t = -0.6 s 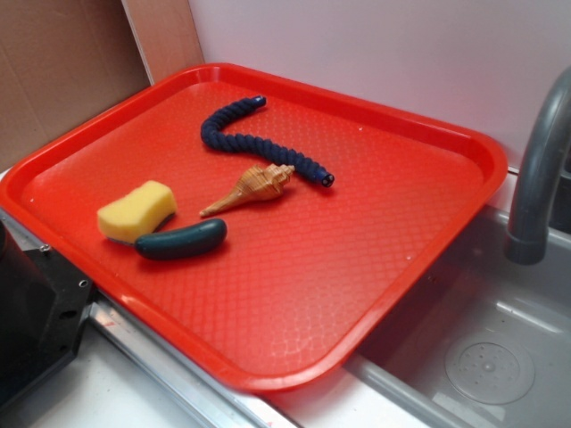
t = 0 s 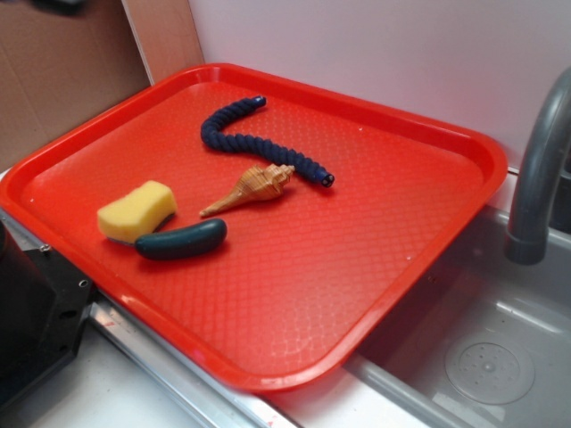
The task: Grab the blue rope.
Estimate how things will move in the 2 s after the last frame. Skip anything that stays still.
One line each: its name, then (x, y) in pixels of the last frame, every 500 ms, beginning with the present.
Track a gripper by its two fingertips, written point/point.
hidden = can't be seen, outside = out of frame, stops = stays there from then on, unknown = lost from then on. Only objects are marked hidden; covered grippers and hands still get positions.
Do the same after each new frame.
tan conch shell: (253, 186) (253, 186) (253, 186) (236, 193) (226, 197)
robot's right gripper: (24, 3)/(79, 12) (203, 85)/(273, 67) (232, 150)/(295, 131) (264, 155)/(311, 143) (202, 126)/(228, 124)

